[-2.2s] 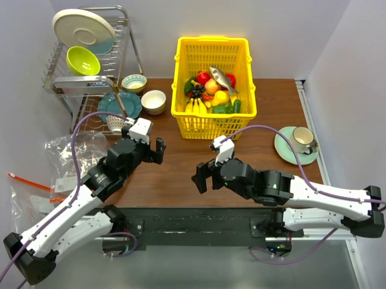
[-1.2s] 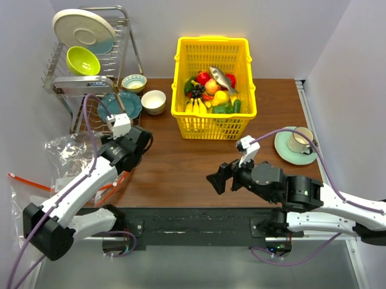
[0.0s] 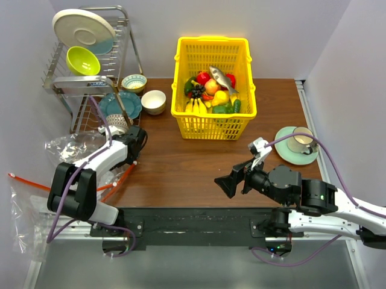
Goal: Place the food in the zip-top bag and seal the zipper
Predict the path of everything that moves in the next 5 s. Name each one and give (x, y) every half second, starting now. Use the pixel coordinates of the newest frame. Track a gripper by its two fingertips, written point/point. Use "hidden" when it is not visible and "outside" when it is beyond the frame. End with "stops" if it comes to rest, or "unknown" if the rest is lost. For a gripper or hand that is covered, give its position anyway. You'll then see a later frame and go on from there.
clear zip-top bag with orange zipper: (86, 164) (94, 164) (112, 163) (139, 150) (152, 146) (147, 148) (147, 151) (147, 152) (150, 154) (161, 159) (177, 167)
robot's left gripper: (106, 165)/(113, 161) (108, 164)/(108, 164) (123, 148)/(123, 148) (145, 139)/(145, 139) (149, 132)/(149, 132) (149, 136)/(149, 136) (148, 138)/(148, 138) (148, 140)/(148, 140) (150, 139)/(150, 139) (155, 145)/(163, 133) (165, 143)/(181, 144)
robot's right gripper: (214, 179)/(231, 166) (213, 179)/(230, 167) (206, 181)/(223, 168) (181, 187)/(194, 171) (177, 178)/(188, 164) (174, 175)/(183, 165) (174, 171)/(180, 163) (171, 167)/(176, 160) (168, 165)/(170, 163) (177, 167)/(177, 167) (189, 172)/(189, 172)

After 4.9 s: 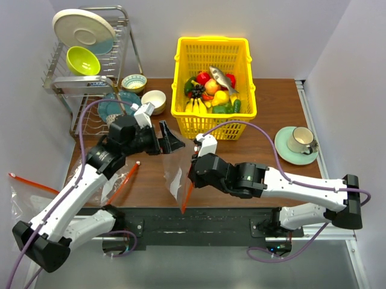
clear zip-top bag with orange zipper: (179, 169) (171, 164) (167, 162) (165, 158) (164, 162) (161, 160) (155, 160) (152, 166) (152, 158) (154, 155) (155, 154)
robot's left gripper: (168, 145)/(184, 144) (152, 142)/(168, 151) (151, 146)/(165, 155) (149, 144)/(162, 153) (152, 147)/(162, 153) (158, 151)/(158, 151) (146, 138)/(146, 138) (154, 158)/(154, 158) (154, 146)/(154, 146) (158, 145)/(158, 145) (163, 144)/(163, 144)
robot's right gripper: (188, 173)/(188, 173) (183, 167)/(183, 167) (169, 156)/(169, 156) (165, 155)/(165, 155) (165, 155)/(165, 155) (166, 155)/(166, 155) (149, 159)/(149, 159) (170, 178)/(171, 178) (182, 174)/(191, 174) (184, 170)/(198, 168) (178, 149)/(195, 144)

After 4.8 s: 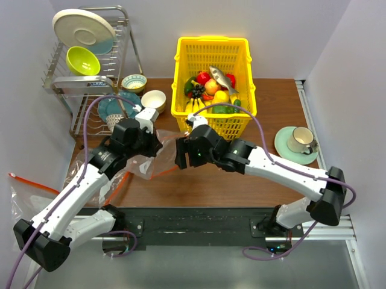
clear zip-top bag with orange zipper: (153, 155) (158, 153) stops
yellow banana bunch: (196, 110) (196, 110) (196, 110) (196, 110) (196, 111) (197, 108) (198, 89) (205, 87) (207, 113) (208, 136) (202, 142)
robot's left gripper: (161, 145)/(161, 145) (164, 144)/(164, 144) (165, 149)/(165, 149) (165, 151)/(165, 151) (165, 151)/(165, 151) (164, 150)/(164, 150) (164, 150)/(164, 150) (163, 150)/(163, 150) (162, 150)/(162, 150) (167, 145)/(167, 145) (169, 146)/(169, 146)
robot's right gripper: (177, 161)/(193, 156) (194, 105)/(212, 104) (200, 96)/(217, 95) (193, 104)/(211, 102) (195, 109)/(210, 106) (200, 104)/(205, 104) (207, 79)/(212, 78) (215, 76)/(221, 76) (216, 98)/(221, 97) (216, 123)/(220, 123) (205, 133)/(211, 132)

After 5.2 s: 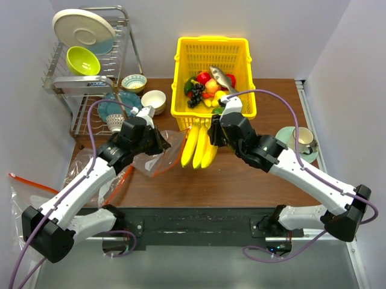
clear zip-top bag with orange zipper: (159, 153) (165, 152) (166, 155) (167, 160) (170, 161) (176, 159) (177, 157) (182, 157) (181, 162) (155, 162) (167, 164)
yellow banana bunch: (200, 145) (196, 138) (189, 146) (185, 152) (181, 158) (179, 163) (177, 161) (189, 163) (191, 168) (141, 167) (154, 174)
robot's left gripper: (169, 145)/(169, 145) (172, 142)/(172, 142) (176, 140)/(176, 140) (182, 144)/(182, 144) (182, 144)/(182, 144) (181, 144)/(181, 144) (178, 142)/(178, 142) (165, 127)/(165, 127) (166, 142)/(166, 142) (166, 147)/(166, 147) (170, 150)/(170, 150)
robot's right gripper: (210, 131)/(216, 130) (209, 123)/(216, 123) (201, 127)/(208, 127) (200, 133)/(207, 133) (194, 144)/(201, 144) (188, 143)/(204, 142) (197, 162)/(211, 159) (201, 143)/(201, 143) (198, 146)/(205, 144) (197, 138)/(217, 132) (212, 98)/(231, 97)

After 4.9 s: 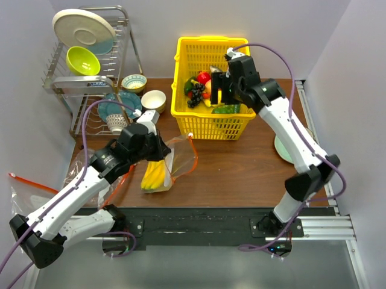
clear zip-top bag with orange zipper: (167, 164) (166, 165) (166, 165) (166, 165) (166, 165) (166, 164) (167, 164) (168, 165) (172, 167) (181, 169) (180, 169)
yellow banana bunch: (154, 174) (153, 175) (153, 175) (152, 175) (152, 174) (155, 173) (160, 172) (165, 174) (169, 176) (180, 176) (179, 177)
green bell pepper: (220, 113) (220, 113) (220, 111) (214, 96) (202, 107) (184, 146) (178, 153) (171, 161) (168, 168) (179, 170) (179, 171)
robot's right gripper: (212, 99)/(231, 98) (214, 108)/(234, 106) (214, 120)/(231, 118) (215, 104)/(229, 102) (199, 119)/(212, 113) (179, 163)/(189, 156) (178, 163)/(189, 156) (172, 167)/(187, 158) (179, 153)/(196, 145) (195, 110)/(214, 105) (208, 91)/(226, 89)

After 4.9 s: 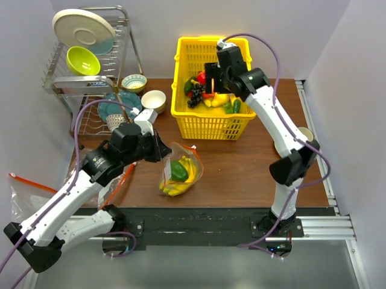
green cucumber: (236, 113) (236, 113) (236, 113) (230, 112) (227, 101) (212, 98) (193, 137) (184, 143) (186, 162) (186, 175) (186, 176)
robot's right gripper: (208, 88)/(226, 87) (216, 106)/(231, 103) (227, 109)/(241, 105) (233, 112)/(237, 111) (223, 99)/(229, 98) (200, 91)/(204, 90) (183, 139)/(185, 135) (172, 148)/(173, 143) (165, 148)/(172, 134) (175, 145)/(187, 132) (196, 161)/(206, 155)

